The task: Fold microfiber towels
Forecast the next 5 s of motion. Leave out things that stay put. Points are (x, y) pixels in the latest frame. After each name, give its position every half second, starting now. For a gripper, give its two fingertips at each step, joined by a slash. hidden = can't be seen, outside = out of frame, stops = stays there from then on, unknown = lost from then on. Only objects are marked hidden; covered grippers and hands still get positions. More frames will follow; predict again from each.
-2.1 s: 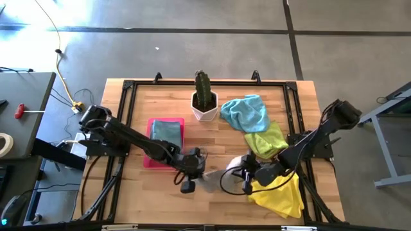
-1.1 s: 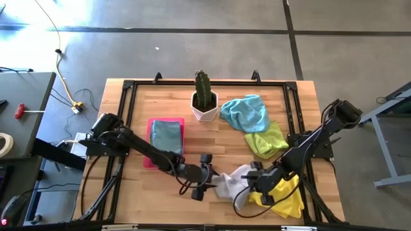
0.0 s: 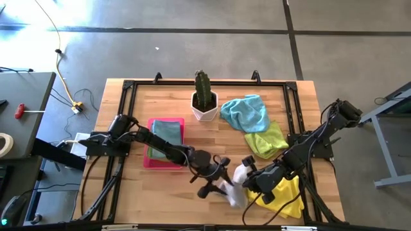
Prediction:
gray microfiber towel: (236, 187) (238, 195) (235, 194) (234, 192) (235, 187) (235, 183) (232, 184) (230, 185) (226, 185) stops
robot's left gripper: (233, 187)/(228, 195) (232, 180)/(228, 189) (235, 189)/(229, 198) (222, 204)/(215, 212) (224, 189)/(220, 197) (219, 175)/(217, 183) (220, 180)/(217, 188) (220, 178)/(219, 184) (209, 184)/(209, 184) (199, 169)/(199, 169) (200, 171)/(200, 171)
robot's right gripper: (243, 186)/(243, 186) (249, 200)/(249, 200) (241, 193)/(241, 193) (239, 187)/(239, 187) (237, 183)/(237, 183) (237, 185)/(237, 185) (235, 183)/(235, 183) (232, 184)/(232, 184) (234, 182)/(234, 182) (238, 185)/(237, 184) (237, 186)/(236, 182)

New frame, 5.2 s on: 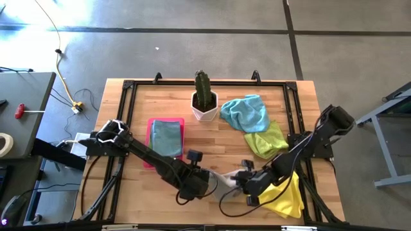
gray microfiber towel: (226, 185) (226, 187) (227, 188) (227, 188) (226, 183) (222, 160) (216, 148) (218, 148) (220, 157) (220, 157) (218, 138)
robot's left gripper: (199, 173)/(199, 173) (199, 173)/(199, 173) (199, 173)/(199, 173) (199, 173)/(199, 173) (199, 172)/(199, 172) (192, 151)/(192, 151) (195, 146)/(195, 146) (191, 159)/(191, 159) (201, 138)/(200, 138) (199, 145)/(199, 145) (199, 112)/(199, 112)
robot's right gripper: (237, 190)/(237, 185) (233, 192)/(233, 186) (235, 203)/(235, 197) (231, 201)/(231, 195) (231, 202)/(231, 202) (241, 176)/(241, 176) (245, 163)/(245, 163) (248, 177)/(248, 177) (242, 151)/(242, 151) (249, 157)/(249, 157) (241, 128)/(241, 128)

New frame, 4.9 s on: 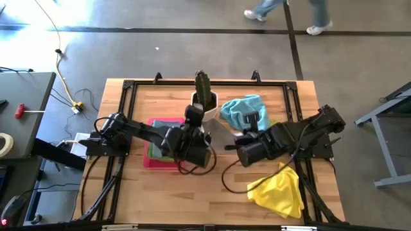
gray microfiber towel: (218, 136) (217, 144) (216, 160) stops
robot's left gripper: (200, 115)/(200, 115) (199, 151)/(199, 151) (196, 192)/(196, 192) (199, 161)/(199, 161) (197, 148)/(197, 148) (201, 145)/(201, 145) (200, 144)/(200, 144) (199, 145)/(199, 145) (193, 150)/(193, 150) (193, 137)/(192, 143) (194, 156)/(192, 162)
robot's right gripper: (242, 133)/(242, 133) (249, 152)/(249, 152) (244, 190)/(244, 190) (240, 165)/(240, 165) (242, 154)/(242, 154) (243, 152)/(243, 152) (244, 151)/(245, 148) (233, 160)/(234, 155) (238, 157)/(238, 153) stops

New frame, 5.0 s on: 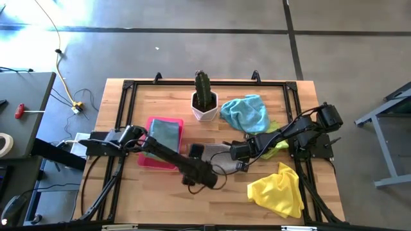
gray microfiber towel: (216, 158) (217, 159) (220, 166) (220, 169) (220, 169) (220, 170) (221, 173) (221, 173) (219, 174) (215, 174) (216, 174)
robot's left gripper: (194, 156)/(192, 162) (198, 162)/(196, 169) (192, 180)/(191, 187) (193, 174)/(192, 181) (192, 176)/(190, 183) (193, 177)/(192, 185) (195, 176)/(194, 183) (194, 175)/(193, 182) (187, 174)/(186, 182) (186, 178)/(184, 186) (183, 181)/(180, 189)
robot's right gripper: (240, 156)/(241, 152) (241, 161)/(242, 157) (245, 163)/(247, 159) (237, 165)/(240, 160) (236, 164)/(239, 159) (233, 168)/(237, 163) (236, 170)/(237, 169) (248, 160)/(248, 160) (241, 163)/(241, 163) (221, 173)/(221, 173) (215, 177)/(215, 177)

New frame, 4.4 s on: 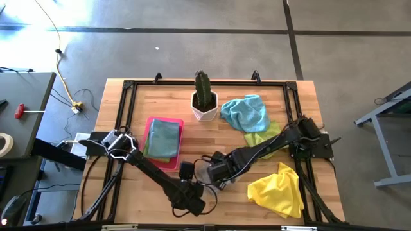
robot's left gripper: (187, 177)/(185, 184) (183, 181)/(180, 189) (183, 181)/(180, 189) (183, 181)/(181, 188) (182, 181)/(180, 188) (184, 180)/(182, 187) (188, 175)/(185, 182) (190, 159)/(190, 164) (199, 174)/(200, 177) (201, 182)/(204, 186) (197, 179)/(203, 182)
robot's right gripper: (224, 171)/(224, 171) (216, 177)/(216, 177) (212, 180)/(214, 177) (223, 172)/(224, 168) (230, 178)/(231, 174) (231, 179)/(232, 174) (236, 172)/(237, 168) (236, 172)/(237, 167) (240, 166)/(241, 161) stops

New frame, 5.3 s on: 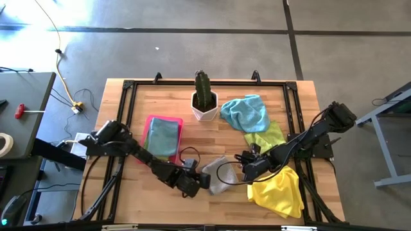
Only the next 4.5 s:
gray microfiber towel: (220, 175) (222, 174) (217, 178) (212, 181) (200, 174) (182, 159) (165, 144) (162, 139) stops
robot's left gripper: (200, 175)/(209, 178) (205, 169)/(213, 171) (209, 168)/(212, 169) (208, 174)/(208, 174) (190, 164)/(190, 164) (171, 140)/(171, 140) (157, 130)/(157, 131) (153, 131)/(153, 131) (152, 128)/(155, 134) (174, 142)/(178, 150)

